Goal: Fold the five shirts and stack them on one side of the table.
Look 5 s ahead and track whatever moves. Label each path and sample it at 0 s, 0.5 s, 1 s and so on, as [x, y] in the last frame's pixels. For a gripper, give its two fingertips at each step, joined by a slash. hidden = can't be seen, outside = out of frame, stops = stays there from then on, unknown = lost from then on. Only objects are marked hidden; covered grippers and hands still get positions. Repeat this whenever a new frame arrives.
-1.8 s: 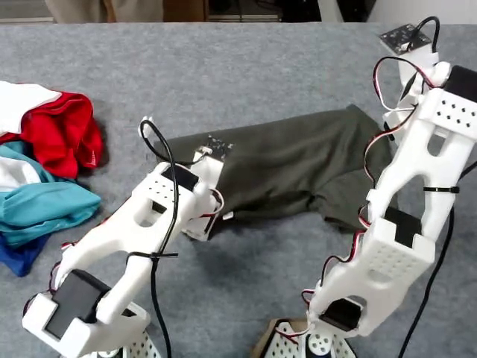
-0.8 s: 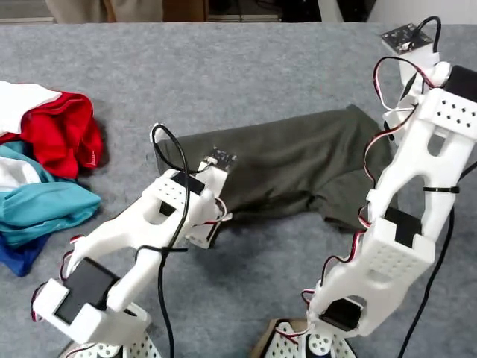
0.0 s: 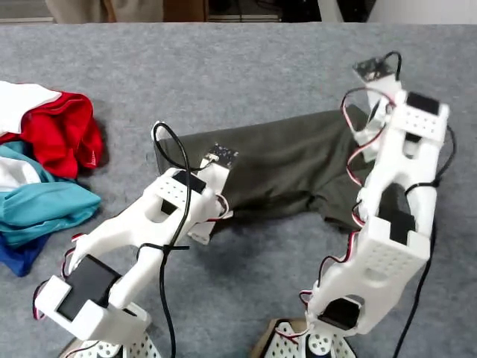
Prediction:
left gripper: [179, 225]/[182, 219] [170, 213]/[173, 208] [167, 198]/[170, 193] [163, 183]/[167, 173] [162, 173]/[168, 155] [167, 175]/[172, 156] [172, 168]/[175, 150] [170, 154]/[169, 137] [170, 147]/[169, 138] [180, 145]/[182, 130] [152, 167]/[154, 149]
right gripper: [373, 151]/[371, 145] [365, 164]/[363, 159] [370, 158]/[368, 153] [386, 159]/[382, 151] [397, 179]/[393, 166] [394, 198]/[389, 185] [406, 188]/[401, 175] [387, 166]/[382, 154] [384, 171]/[379, 158] [398, 164]/[393, 151] [351, 166]/[345, 153]

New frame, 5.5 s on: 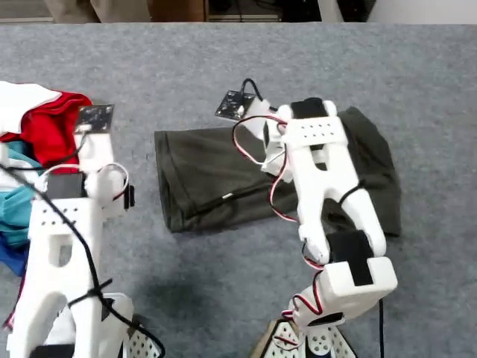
left gripper: [116, 195]/[116, 175] [153, 196]/[154, 177] [180, 193]/[181, 175] [190, 193]/[190, 178] [190, 193]/[190, 182] [189, 191]/[190, 179] [183, 188]/[187, 176] [191, 195]/[196, 183] [187, 201]/[192, 186] [173, 150]/[175, 134] [169, 143]/[169, 133]
right gripper: [288, 171]/[282, 158] [370, 142]/[367, 129] [370, 142]/[368, 132] [370, 142]/[369, 134] [370, 142]/[369, 135] [370, 142]/[369, 135] [370, 142]/[369, 135] [370, 142]/[369, 135] [372, 146]/[370, 139] [367, 144]/[365, 137] [373, 135]/[371, 129]

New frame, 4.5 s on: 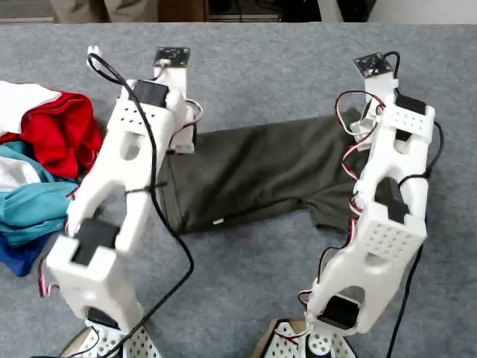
dark olive green shirt: [279, 172] [279, 172] [279, 172] [279, 172] [279, 172] [278, 172] [277, 171] [274, 169] [270, 167] stops
left gripper: [173, 150]/[175, 134] [169, 143]/[169, 133] [160, 144]/[159, 135] [137, 173]/[138, 157] [137, 200]/[135, 182] stops
right gripper: [367, 144]/[365, 137] [373, 135]/[371, 129] [383, 133]/[379, 128] [400, 164]/[394, 162] [387, 210]/[374, 209] [378, 213]/[364, 212] [376, 193]/[370, 193] [372, 167]/[366, 167] [358, 155]/[352, 154] [348, 142]/[342, 141] [352, 130]/[348, 127]

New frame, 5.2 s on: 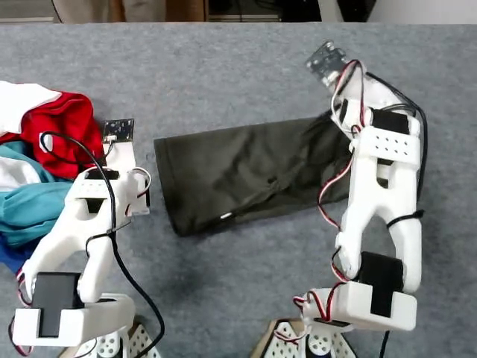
left gripper: [137, 201]/[136, 183] [137, 201]/[136, 183] [137, 201]/[136, 183] [137, 201]/[136, 183] [137, 201]/[136, 183] [137, 201]/[136, 183] [137, 201]/[136, 183] [137, 201]/[136, 183] [137, 201]/[136, 183] [137, 201]/[136, 183] [155, 190]/[151, 172]
right gripper: [354, 125]/[350, 121] [332, 122]/[327, 119] [332, 117]/[324, 116] [343, 115]/[330, 112] [349, 133]/[334, 132] [350, 143]/[337, 143] [350, 139]/[341, 138] [329, 126]/[323, 125] [320, 124]/[312, 123] [346, 115]/[333, 106] [393, 139]/[389, 128]

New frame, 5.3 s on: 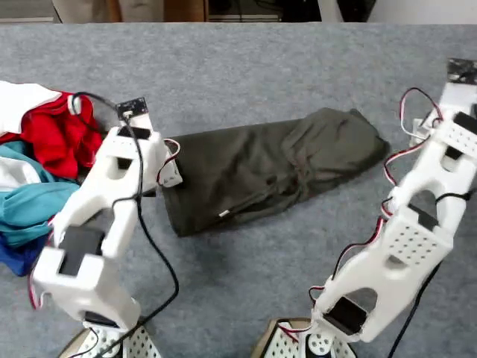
dark olive green shirt: [264, 165] [253, 167] [240, 167] [245, 161] [273, 159] [286, 159] [289, 160] [289, 160] [286, 159] stops
left gripper: [165, 183]/[160, 166] [153, 177]/[150, 166] [139, 163]/[138, 157] [177, 134]/[176, 128] [259, 135]/[258, 130] [300, 144]/[300, 139] [293, 138]/[291, 128] [261, 138]/[257, 124] [236, 142]/[233, 133] [229, 142]/[227, 136] [229, 142]/[227, 136]
right gripper: [421, 153]/[423, 142] [423, 153]/[425, 142] [425, 153]/[427, 142] [425, 153]/[427, 142] [425, 153]/[427, 142] [425, 153]/[427, 142] [425, 153]/[427, 142] [412, 139]/[412, 128] [358, 117]/[354, 107] [335, 113]/[330, 104] [347, 119]/[342, 112]

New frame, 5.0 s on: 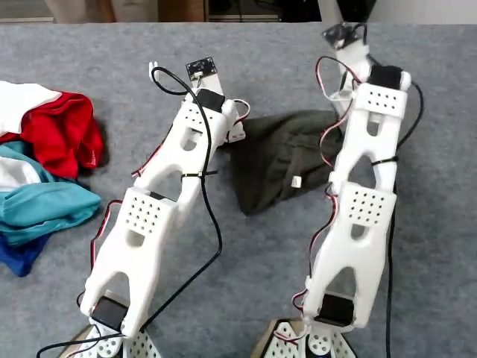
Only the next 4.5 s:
left gripper: [229, 142]/[227, 136] [227, 141]/[224, 134] [215, 134]/[209, 123] [191, 117]/[183, 104] [182, 107]/[173, 93] stops
right gripper: [347, 119]/[342, 112] [318, 121]/[314, 114] [300, 122]/[295, 116] [294, 132]/[289, 125] [295, 146]/[289, 138] [315, 154]/[309, 145] [344, 165]/[338, 157] [330, 161]/[324, 153] [316, 157]/[310, 149] [304, 154]/[298, 146]

